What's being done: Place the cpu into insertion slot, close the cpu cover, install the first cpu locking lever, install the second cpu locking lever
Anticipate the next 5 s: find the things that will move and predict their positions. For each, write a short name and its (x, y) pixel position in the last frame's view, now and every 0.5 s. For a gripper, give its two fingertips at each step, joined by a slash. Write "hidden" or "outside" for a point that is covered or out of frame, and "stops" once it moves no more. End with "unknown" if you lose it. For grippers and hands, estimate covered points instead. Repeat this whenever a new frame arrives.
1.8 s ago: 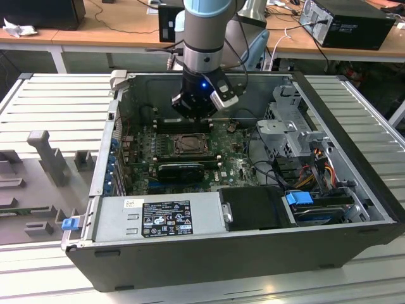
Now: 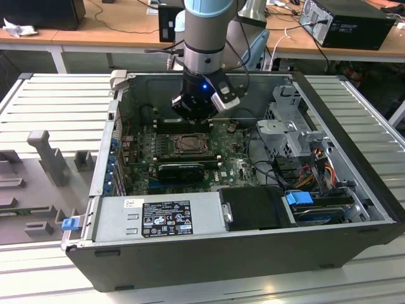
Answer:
gripper: (197, 130)/(197, 130) (198, 124)/(198, 124) (199, 137)/(199, 137) (199, 146)/(199, 146) (198, 146)/(198, 146) (192, 148)/(192, 148) (188, 151)/(188, 151) (186, 154)/(186, 154) (183, 155)/(182, 155) (179, 154)/(179, 154) (177, 156)/(177, 156)

